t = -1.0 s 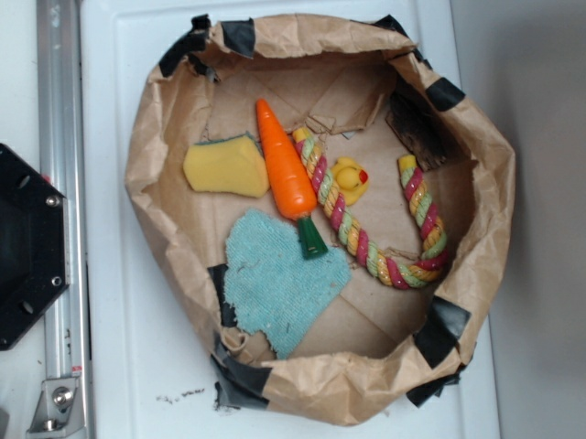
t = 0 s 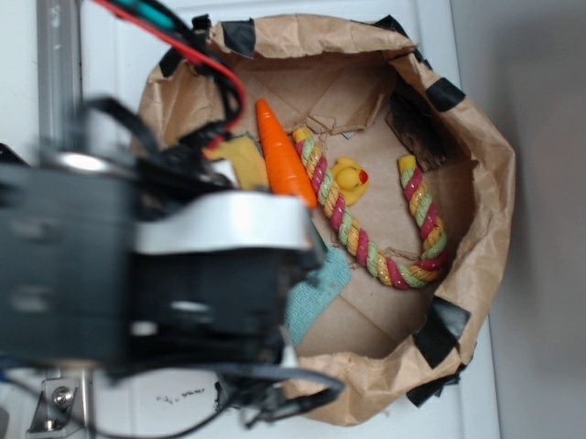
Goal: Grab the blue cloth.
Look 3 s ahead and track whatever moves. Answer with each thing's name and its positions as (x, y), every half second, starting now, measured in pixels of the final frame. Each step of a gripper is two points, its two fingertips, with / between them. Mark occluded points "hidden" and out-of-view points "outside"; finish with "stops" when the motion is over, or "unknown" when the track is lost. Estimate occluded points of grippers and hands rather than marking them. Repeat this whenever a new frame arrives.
blue cloth: (282, 278) (282, 278) (282, 278) (283, 276) (296, 248) (309, 200) (317, 159)
orange toy carrot: (289, 177) (289, 177) (289, 177) (290, 176) (291, 164) (280, 141) (266, 123)
yellow sponge: (226, 166) hidden hidden (227, 166) (228, 156) (226, 148) (224, 148)
robot's right gripper: (229, 214)/(264, 332) (280, 199)/(323, 286) (263, 243)/(291, 321) (271, 266)/(291, 331) (299, 241)/(311, 283) (322, 196)/(330, 220) (316, 137)/(322, 165)

